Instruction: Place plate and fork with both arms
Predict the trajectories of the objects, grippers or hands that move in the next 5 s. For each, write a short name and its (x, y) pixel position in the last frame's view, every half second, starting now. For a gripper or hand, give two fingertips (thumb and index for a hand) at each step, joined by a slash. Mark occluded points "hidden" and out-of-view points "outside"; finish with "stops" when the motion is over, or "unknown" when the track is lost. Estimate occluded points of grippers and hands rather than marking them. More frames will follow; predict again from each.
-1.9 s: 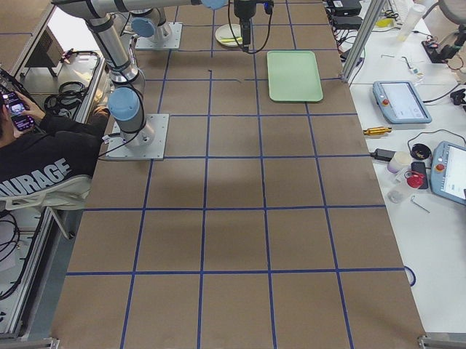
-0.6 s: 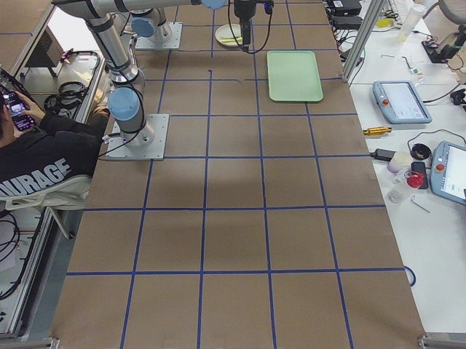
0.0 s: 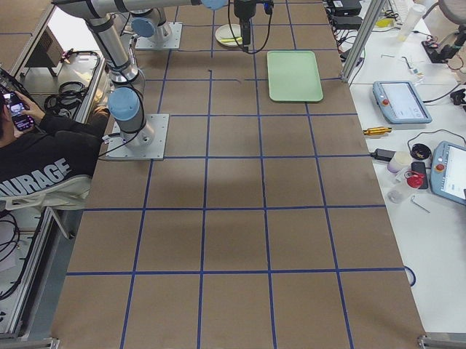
white round plate: (232, 35) (232, 35) (232, 35) (232, 35) (232, 35) (233, 35) (239, 35) (252, 38) (273, 49) (290, 69) (291, 72)
yellow plastic fork: (232, 40) (232, 40) (232, 40) (232, 40) (232, 40) (233, 40) (239, 40) (252, 43) (273, 54) (290, 73) (291, 76)
pale green spoon: (229, 37) (229, 37) (229, 37) (229, 37) (229, 37) (230, 37) (236, 38) (249, 40) (270, 51) (287, 70) (288, 73)
hand on the left: (4, 107)/(1, 98) (4, 107)/(1, 98) (3, 107)/(1, 99) (3, 108)/(1, 100) (4, 111)/(1, 101) (4, 113)/(1, 103) (3, 111)/(1, 103) (3, 112)/(1, 103) (7, 113)/(3, 104) (12, 111)/(9, 104) outside
robot's left gripper: outside outside outside/(243, 3) (237, 5)/(239, 13) (233, 19)/(234, 26) (231, 26)/(232, 32) (233, 28)/(233, 29) (249, 29)/(249, 29) (275, 42)/(275, 42) (288, 59)/(288, 60) (289, 62)/(289, 63)

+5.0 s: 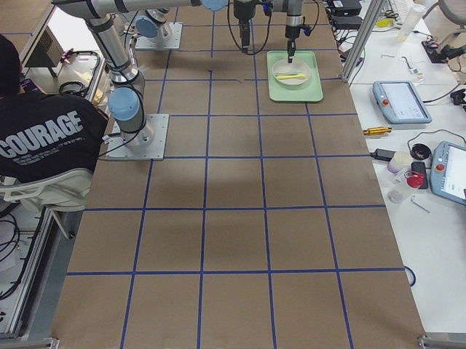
robot's left gripper: (289, 62)/(289, 63) (287, 45)/(289, 50) (272, 5)/(274, 13) outside/(249, 1) outside/(243, 2) stops
robot's right gripper: (243, 39)/(245, 52) (243, 39)/(245, 52) (243, 39)/(245, 53) (244, 39)/(245, 53) (257, 44)/(258, 57) (291, 52)/(294, 63) (295, 62)/(297, 73) (291, 69)/(293, 76) (287, 74)/(288, 79) (285, 77)/(286, 82) (285, 78)/(286, 81)

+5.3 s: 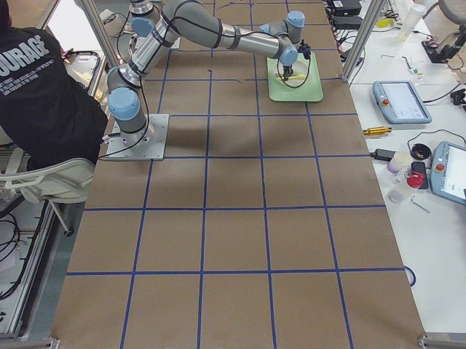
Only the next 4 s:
yellow plastic fork: (291, 77) (292, 83) (292, 90) stops
hand on the right: outside outside outside outside (20, 46)/(23, 38) (22, 70)/(25, 59) (23, 94)/(26, 80) (24, 114)/(26, 98) (22, 111)/(23, 98)
robot's right gripper: (285, 78)/(285, 81) (289, 76)/(290, 79) (290, 91)/(291, 93) (286, 94)/(287, 96) (284, 87)/(286, 95) (272, 69)/(276, 81) (242, 51)/(246, 64) (243, 43)/(244, 57) (247, 40)/(249, 54)

